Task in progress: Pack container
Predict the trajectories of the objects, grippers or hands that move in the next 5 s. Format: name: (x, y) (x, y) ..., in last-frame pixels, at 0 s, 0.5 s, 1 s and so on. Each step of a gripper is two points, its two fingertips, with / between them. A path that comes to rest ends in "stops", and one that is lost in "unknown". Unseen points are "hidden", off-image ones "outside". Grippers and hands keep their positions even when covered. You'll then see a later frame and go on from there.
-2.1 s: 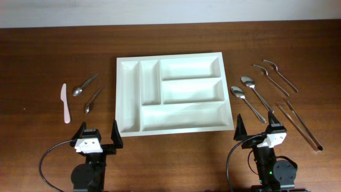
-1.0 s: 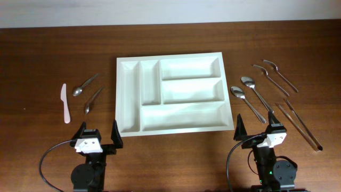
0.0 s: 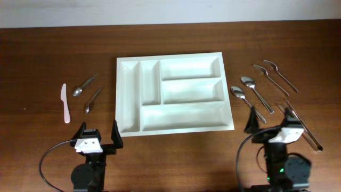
large metal spoon: (248, 104) (248, 104) (248, 104) (248, 104) (248, 104) (253, 87) (263, 60) (221, 79) (196, 92) (192, 96) (192, 96)
robot's right gripper: (255, 105)/(286, 107) (262, 83)/(293, 80) (248, 95)/(272, 90) (246, 99)/(258, 96) (246, 103)/(250, 101) (247, 101)/(247, 101) (260, 54)/(260, 54) (200, 78)/(200, 78) (194, 92)/(195, 86) (233, 67)/(240, 58) (264, 81)/(270, 78)

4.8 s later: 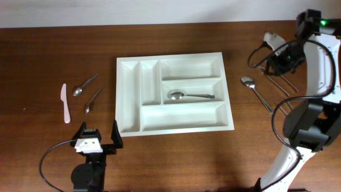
large metal spoon: (257, 94) (257, 94) (257, 94) (256, 94) (256, 94) (263, 65) (210, 68) (203, 84) (200, 89) (195, 90) (189, 94)
robot's right gripper: (266, 73)/(271, 70) (255, 89)/(260, 87) (253, 91)/(257, 89) (251, 94)/(256, 91) (254, 92)/(254, 92) (258, 60)/(258, 60) (205, 70)/(205, 69) (198, 89)/(198, 89) (196, 88)/(196, 88) (195, 91)/(195, 82) (213, 73)/(227, 57)

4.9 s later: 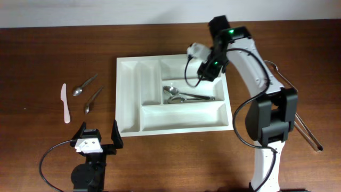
metal fork: hidden (271, 79) (271, 79) (271, 79) (271, 79) (271, 79) (270, 77) (241, 59) (209, 57) (194, 70) (190, 76)
robot's right gripper: (203, 77)/(211, 64) (250, 67)/(271, 59) (269, 74)/(283, 68) (264, 85)/(275, 80) (263, 83)/(274, 77) (263, 82)/(274, 76) (267, 80)/(267, 80) (244, 39)/(244, 39) (195, 56)/(195, 56) (193, 72)/(193, 69) (211, 53)/(217, 44)

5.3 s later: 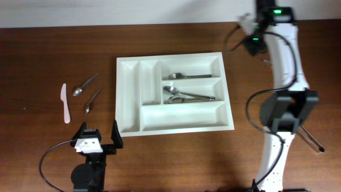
metal fork: (281, 75) (281, 75) (281, 75) (273, 73) (219, 55) (197, 66) (189, 68) stops
robot's right gripper: (254, 52)/(267, 44) (284, 68)/(299, 63) (278, 83)/(285, 80) (279, 80)/(279, 80) (222, 45)/(222, 45) (198, 66)/(199, 65) (206, 69)/(214, 53) (260, 82)/(276, 78) (275, 88)/(289, 87) (299, 93)/(315, 100) (299, 114)/(313, 135)

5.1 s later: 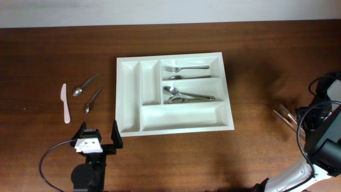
long metal tongs: (300, 129) (300, 129) (300, 129) (299, 128) (298, 116) (297, 89) (279, 75) (237, 81) (195, 87) (195, 98) (185, 110)
robot's right gripper: (299, 127)/(308, 147) (301, 111)/(300, 132) (299, 116)/(292, 135) (296, 122)/(292, 132) (295, 126)/(294, 126) (295, 99)/(295, 99) (277, 49)/(277, 49) (217, 60)/(217, 60) (197, 89)/(197, 89) (198, 101)/(198, 101) (189, 112)/(189, 112)

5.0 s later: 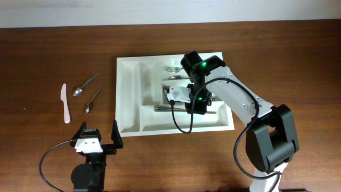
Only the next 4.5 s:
long metal tongs: (185, 110) (186, 119) stops
small metal teaspoon: (93, 101) (93, 101) (93, 101) (93, 101) (93, 101) (93, 101) (93, 101) (93, 101) (93, 101) (104, 108)
robot's left gripper: (86, 123)/(114, 120) (86, 123)/(114, 120) (86, 123)/(114, 120) (86, 123)/(114, 120) (86, 123)/(114, 120) (82, 123)/(111, 120) (71, 125)/(100, 117) (41, 92)/(73, 85) (55, 82)/(81, 82) (75, 99)/(89, 101)
robot's right gripper: (189, 112)/(189, 112) (189, 123)/(189, 111) (199, 53)/(215, 37) (247, 38)/(276, 33) stops

